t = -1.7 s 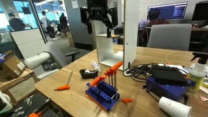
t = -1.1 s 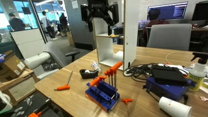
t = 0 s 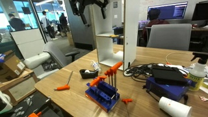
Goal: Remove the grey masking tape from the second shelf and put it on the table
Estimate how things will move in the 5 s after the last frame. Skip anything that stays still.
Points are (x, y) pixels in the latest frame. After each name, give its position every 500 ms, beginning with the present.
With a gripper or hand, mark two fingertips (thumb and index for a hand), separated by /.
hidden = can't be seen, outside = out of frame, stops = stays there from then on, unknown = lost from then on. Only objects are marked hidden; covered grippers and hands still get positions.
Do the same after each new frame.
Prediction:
human hand: outside outside outside outside (1, 37)/(3, 35) (5, 40)/(9, 38) (8, 45)/(15, 42) (13, 47)/(19, 45) (14, 47)/(20, 45) (15, 47)/(21, 44) (13, 45)/(19, 43)
gripper: (105, 19)/(87, 24) (101, 6)/(85, 16) (99, 6)/(87, 16) (104, 16)/(94, 25) (108, 13)/(99, 23) (108, 16)/(100, 25) (111, 22)/(103, 29) (117, 26)/(109, 33) (120, 27)/(112, 35) (121, 29)/(115, 34) (119, 31)/(116, 34)

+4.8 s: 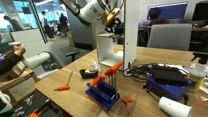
grey tape roll: (120, 31) (119, 28) (119, 25) (115, 23) (109, 23) (99, 26) (86, 36) (78, 52) (78, 67) (78, 79) (78, 88)
human hand: (16, 46)/(22, 44) (10, 43)/(15, 40) (4, 39)/(7, 37) outside outside outside outside outside outside outside outside
gripper: (119, 30)/(116, 34) (119, 31)/(116, 34) (118, 30)/(116, 33) (114, 27)/(111, 29) (110, 27)/(106, 30) (96, 32)/(92, 34) (83, 39)/(78, 40) (73, 56)/(68, 56) (74, 71)/(70, 72) (74, 80)/(70, 81) (79, 79)/(69, 80)

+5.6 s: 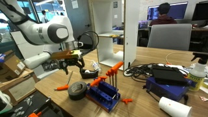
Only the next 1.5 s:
gripper: (81, 72)/(68, 74) (79, 56)/(64, 59) (70, 32)/(52, 38) (53, 21)/(39, 27)

